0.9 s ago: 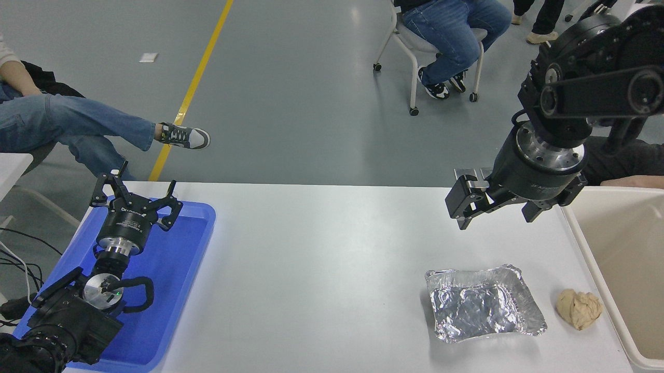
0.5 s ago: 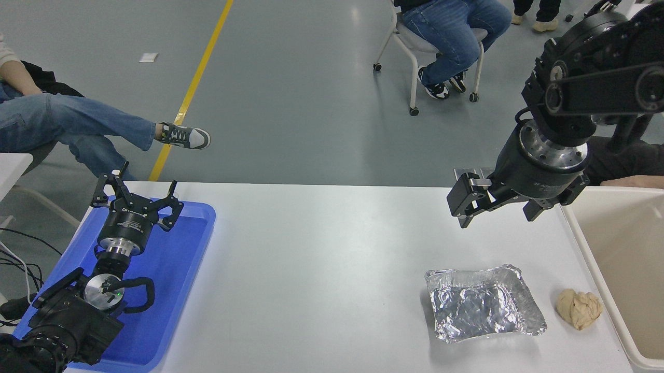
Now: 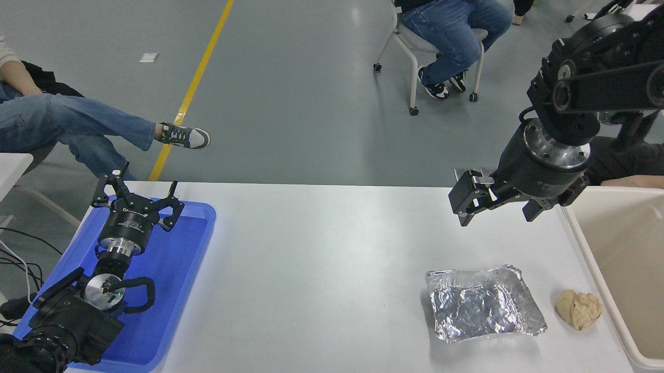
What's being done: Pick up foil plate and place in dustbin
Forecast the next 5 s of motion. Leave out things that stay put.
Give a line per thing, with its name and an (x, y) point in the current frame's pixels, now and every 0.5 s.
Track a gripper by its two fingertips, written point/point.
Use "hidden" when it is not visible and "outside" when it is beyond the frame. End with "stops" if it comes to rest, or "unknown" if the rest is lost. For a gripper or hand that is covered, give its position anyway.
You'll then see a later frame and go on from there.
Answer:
crinkled silver foil plate: (485, 303) (485, 303) (485, 303) (485, 303) (485, 303) (484, 303) (484, 303) (497, 279) (529, 239) (561, 214) (598, 203)
robot's right gripper: (468, 217)/(528, 214) (502, 233)/(556, 232) (497, 268)/(541, 267) (503, 286)/(544, 283) (508, 294)/(549, 292) (512, 299)/(534, 298) (517, 297)/(517, 297) (530, 268)/(530, 268) (581, 215)/(581, 215) (626, 186)/(626, 186) outside

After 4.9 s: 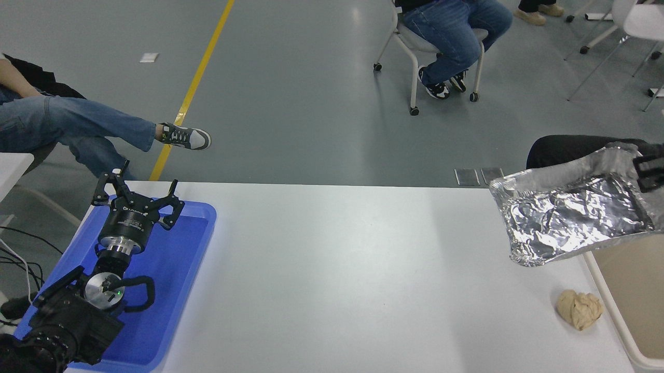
crinkled silver foil plate: (585, 205) (652, 195) (663, 209) (663, 227) (655, 293) hidden hidden hidden hidden hidden hidden
robot's right gripper: (653, 181)/(653, 181) outside outside outside outside outside (584, 220)/(630, 235) (533, 218)/(579, 227) (491, 214)/(541, 215) (462, 210)/(516, 207) (453, 207)/(508, 201)

